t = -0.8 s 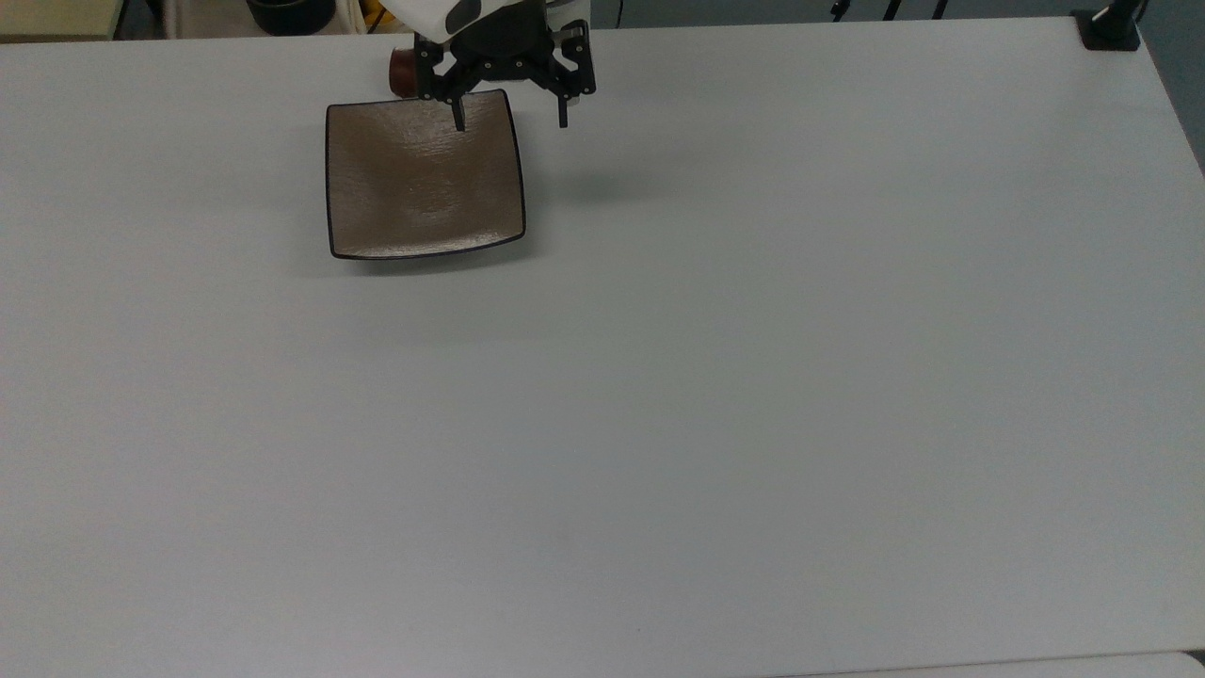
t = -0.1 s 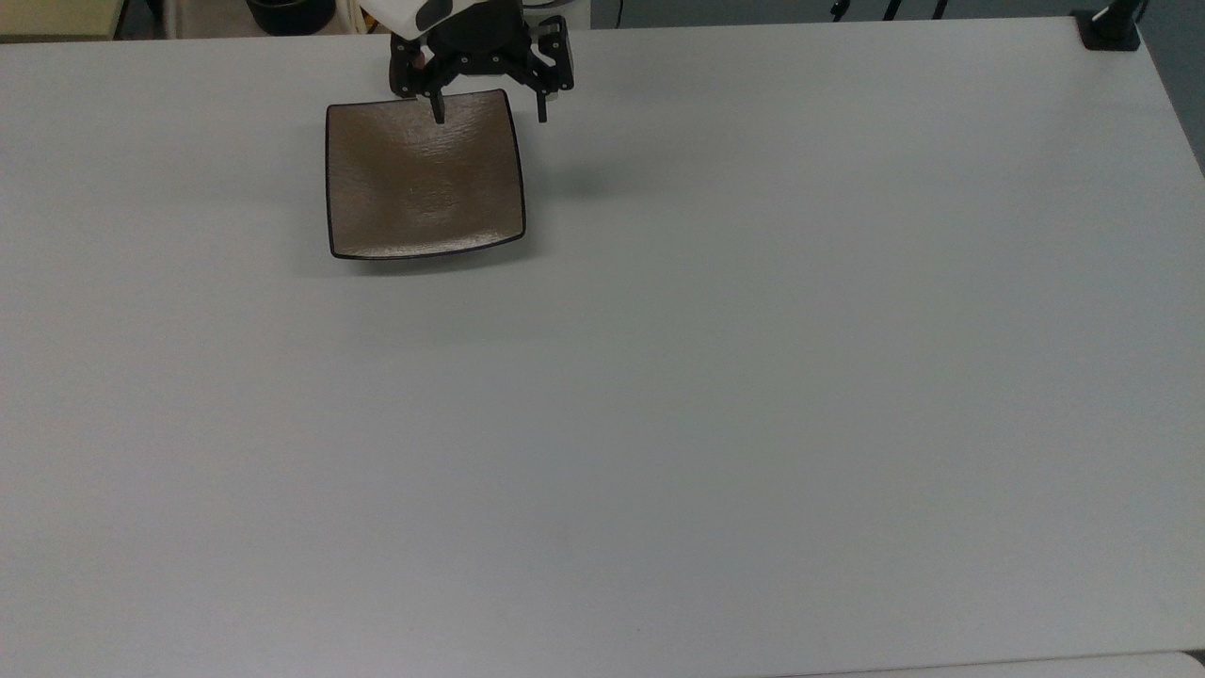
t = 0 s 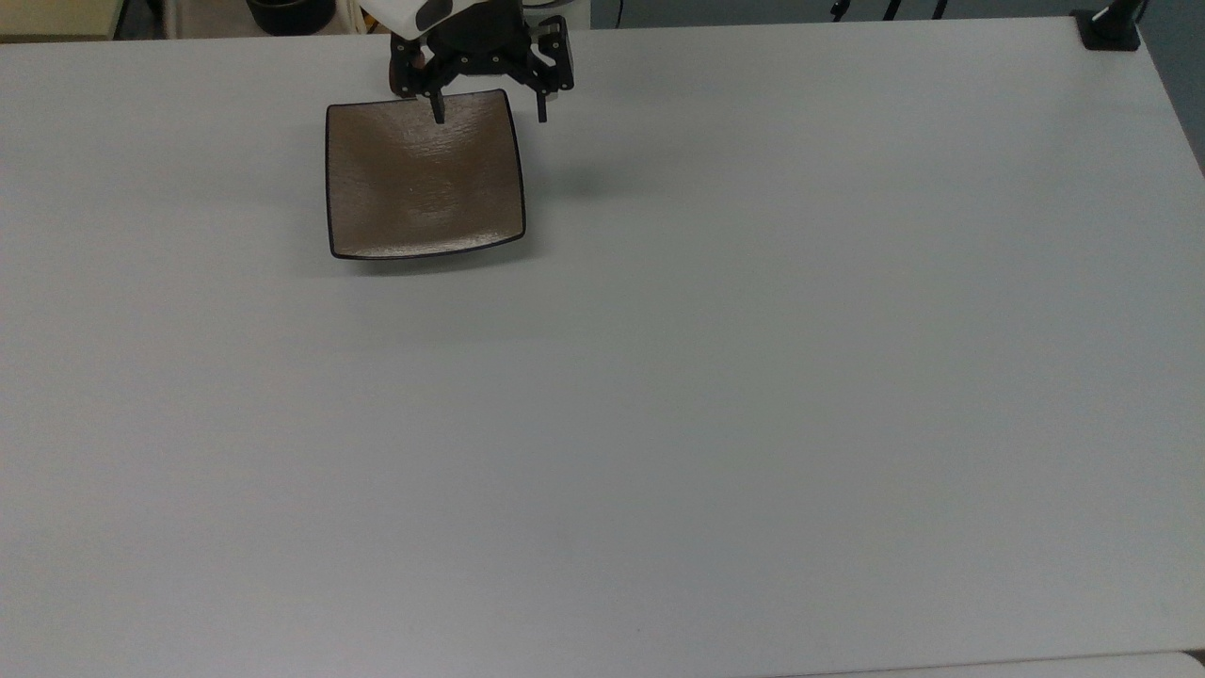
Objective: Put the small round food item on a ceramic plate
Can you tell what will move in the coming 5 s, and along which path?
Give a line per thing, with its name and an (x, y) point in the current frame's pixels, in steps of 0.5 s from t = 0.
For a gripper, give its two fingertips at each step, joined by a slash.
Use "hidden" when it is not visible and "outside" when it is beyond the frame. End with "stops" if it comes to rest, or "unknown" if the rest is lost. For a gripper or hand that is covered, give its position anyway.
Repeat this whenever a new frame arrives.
small round reddish-brown food item: (407, 72) (407, 72) (407, 72) (407, 72) (407, 72) (407, 72) (407, 72) (405, 72) (393, 72) (368, 30) (372, 43)
gripper: (445, 115)/(537, 113) (444, 113)/(537, 111) (449, 56)/(541, 54) (418, 19)/(502, 15) (385, 27)/(463, 27) (367, 38)/(440, 37) (371, 58)/(441, 58) (375, 62)/(437, 63) (391, 65)/(403, 66) (364, 16)/(373, 16) (373, 37)/(383, 36)

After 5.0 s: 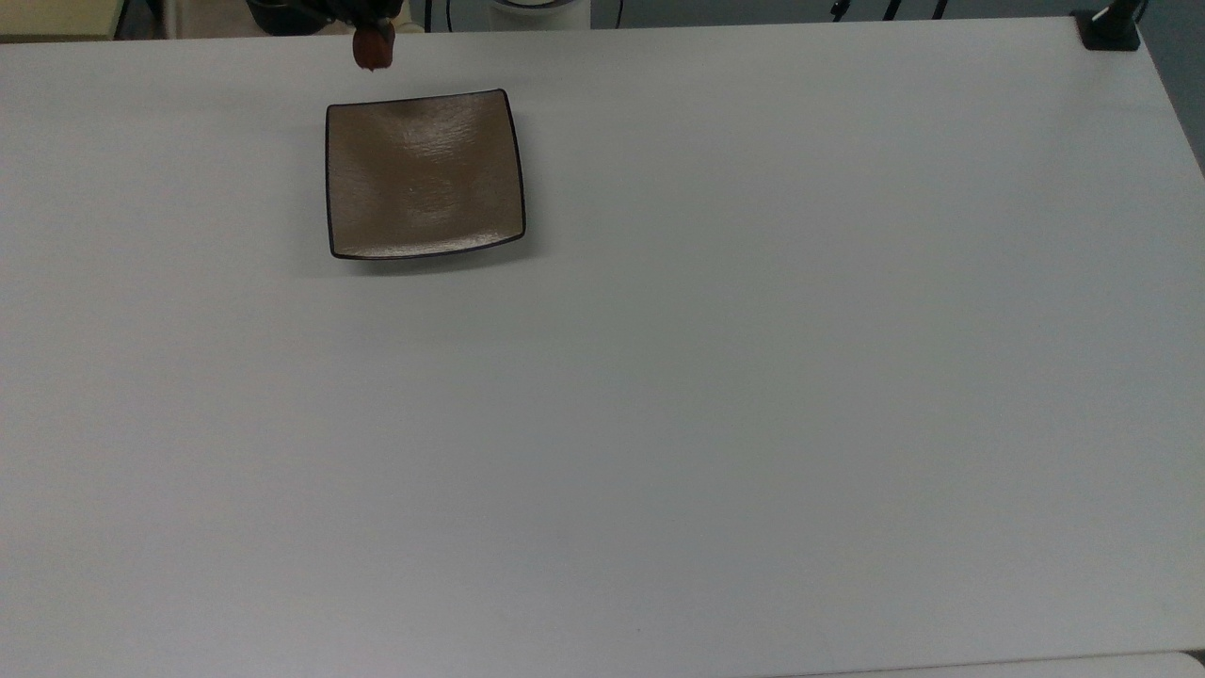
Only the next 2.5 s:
small round reddish-brown food item: (373, 45) (414, 150) (438, 184) stops
gripper: (375, 45)/(385, 44) (415, 154)/(429, 154) (420, 184)/(476, 186) (393, 192)/(477, 202) (423, 152)/(514, 159) (528, 109)/(621, 105)

